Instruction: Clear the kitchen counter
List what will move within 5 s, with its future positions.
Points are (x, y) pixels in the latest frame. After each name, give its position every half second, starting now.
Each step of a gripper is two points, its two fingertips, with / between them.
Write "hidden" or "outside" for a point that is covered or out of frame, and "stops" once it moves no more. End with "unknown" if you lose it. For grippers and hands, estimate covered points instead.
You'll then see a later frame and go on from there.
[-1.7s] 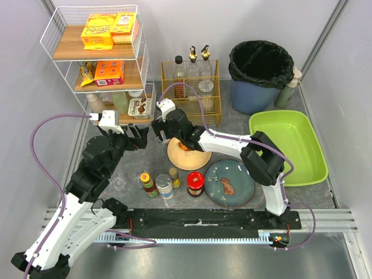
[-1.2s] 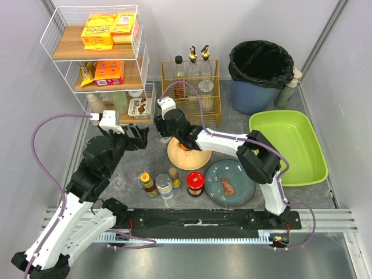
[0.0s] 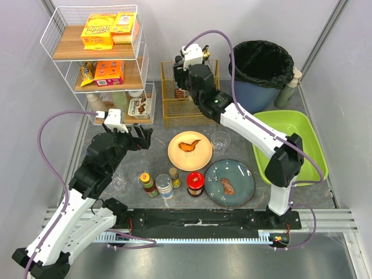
blue-label spice jar: (182, 83) (184, 87) (186, 91) (188, 96) stops
robot's left gripper: (132, 127)/(151, 128) (133, 128)/(152, 129) (133, 128)/(153, 129) (134, 128)/(153, 129) (135, 128)/(154, 129) (139, 127)/(158, 130) (147, 133)/(164, 138) (132, 128)/(150, 129) (124, 127)/(144, 125) stops
robot's right gripper: (176, 73)/(191, 69) (180, 80)/(193, 76) (181, 85)/(194, 81) (182, 91)/(194, 87) (181, 93)/(196, 89) (181, 85)/(200, 80) (188, 114)/(204, 101) (173, 163)/(178, 141) (164, 188)/(163, 166) (164, 192)/(162, 171) (162, 188)/(160, 174)

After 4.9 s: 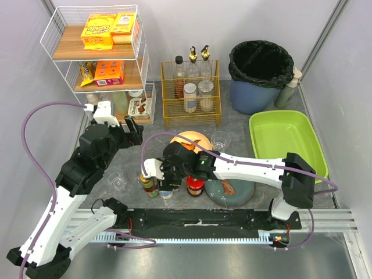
blue-label spice jar: (164, 187) (164, 187) (163, 184) (165, 163) (170, 118) (173, 88) (170, 88) (173, 94) (177, 99) stops
robot's left gripper: (122, 128)/(142, 126) (121, 128)/(141, 127) (120, 128)/(141, 127) (119, 128)/(139, 127) (117, 126)/(138, 124) (128, 125)/(147, 124) (129, 127)/(148, 126) (131, 128)/(150, 127) (133, 128)/(152, 128) (134, 131)/(153, 130) (148, 135)/(166, 138)
robot's right gripper: (162, 189)/(160, 173) (162, 188)/(160, 174) (162, 186)/(161, 170) (165, 168)/(167, 151) (165, 114)/(175, 101) (169, 82)/(181, 73) (167, 83)/(178, 76) (167, 88)/(178, 80) (171, 92)/(181, 85) (166, 87)/(181, 78) (179, 97)/(197, 85)

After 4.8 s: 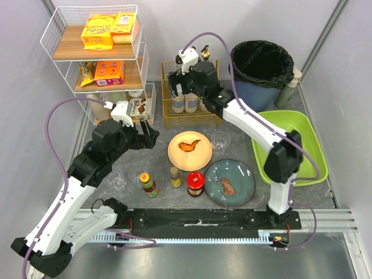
red-lid sauce jar: (195, 184) (195, 184) (195, 184) (195, 184) (195, 184) (194, 175) (197, 142) (200, 117) (203, 109) (204, 104) (205, 107)
robot's left gripper: (139, 131)/(158, 132) (155, 142)/(171, 147) (149, 147)/(166, 149) (143, 143)/(160, 144) (141, 144)/(159, 145) (140, 144)/(158, 144) (136, 145)/(154, 145) stops
robot's right gripper: (169, 84)/(186, 74) (191, 147)/(204, 130) (193, 182)/(204, 163) (190, 189)/(200, 170) (190, 188)/(198, 175) (191, 183)/(200, 169) (188, 148)/(202, 135) (193, 104)/(208, 97) (196, 96)/(211, 90) (199, 99)/(213, 94) (200, 103)/(214, 99)

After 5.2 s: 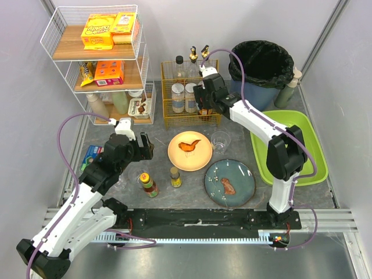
robot's left gripper: (134, 146)/(152, 145) (134, 146)/(152, 145) (134, 146)/(152, 145) (134, 146)/(152, 145) (134, 145)/(152, 145) (146, 141)/(163, 143) (153, 146)/(168, 150) (157, 150)/(171, 156) (140, 158)/(157, 160) (139, 178)/(153, 179) (142, 180)/(149, 180)
robot's right gripper: (200, 103)/(214, 99) (203, 103)/(218, 100) (204, 103)/(219, 101) (205, 105)/(220, 102) (203, 103)/(221, 99) (213, 87)/(228, 84) (208, 97)/(213, 96) (202, 92)/(220, 88) (209, 106)/(228, 100) (213, 118)/(231, 110) (214, 118)/(232, 109)

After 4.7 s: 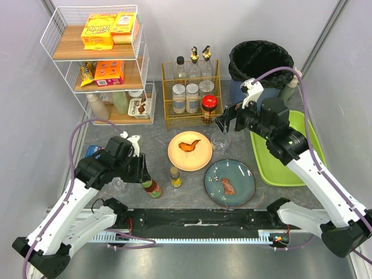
yellow-cap sauce bottle with green label: (150, 186) (148, 184) (158, 149) (171, 112) (177, 103) (177, 106) stops
robot's left gripper: (143, 178)/(150, 179) (138, 176)/(145, 176) (143, 142)/(151, 142) (163, 102)/(171, 102) (173, 92)/(180, 92) (172, 96)/(179, 97) (174, 100)/(182, 101) (170, 93)/(186, 95) (146, 100)/(165, 102) (128, 123)/(148, 123) (124, 122)/(143, 121)
robot's right gripper: (214, 118)/(231, 109) (214, 117)/(232, 109) (217, 118)/(235, 110) (219, 122)/(238, 114) (221, 128)/(239, 120) (220, 130)/(238, 122) (219, 134)/(236, 126) (216, 138)/(232, 130) (198, 152)/(211, 139) (174, 178)/(182, 161) (172, 178)/(177, 167)

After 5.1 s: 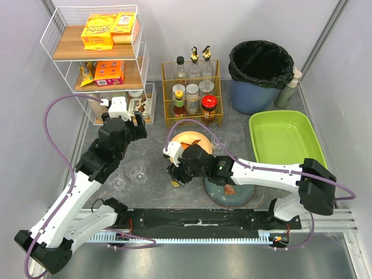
small yellow-label bottle: (175, 178) (177, 176) (174, 133) (188, 109) (191, 109) (192, 111) stops
robot's left gripper: (124, 122)/(143, 121) (123, 122)/(143, 121) (123, 122)/(142, 121) (123, 122)/(143, 121) (124, 122)/(143, 121) (124, 122)/(144, 121) (126, 122)/(145, 121) (126, 122)/(145, 122) (145, 132)/(163, 130) (163, 156)/(172, 154) (166, 160)/(176, 156)
robot's right gripper: (171, 178)/(177, 167) (173, 171)/(177, 166) (172, 129)/(178, 124) (188, 103)/(193, 99) (189, 100)/(195, 97) (191, 105)/(196, 102) (188, 104)/(197, 101) (187, 101)/(203, 95) (211, 107)/(230, 101) (214, 131)/(232, 126) (215, 134)/(233, 130)

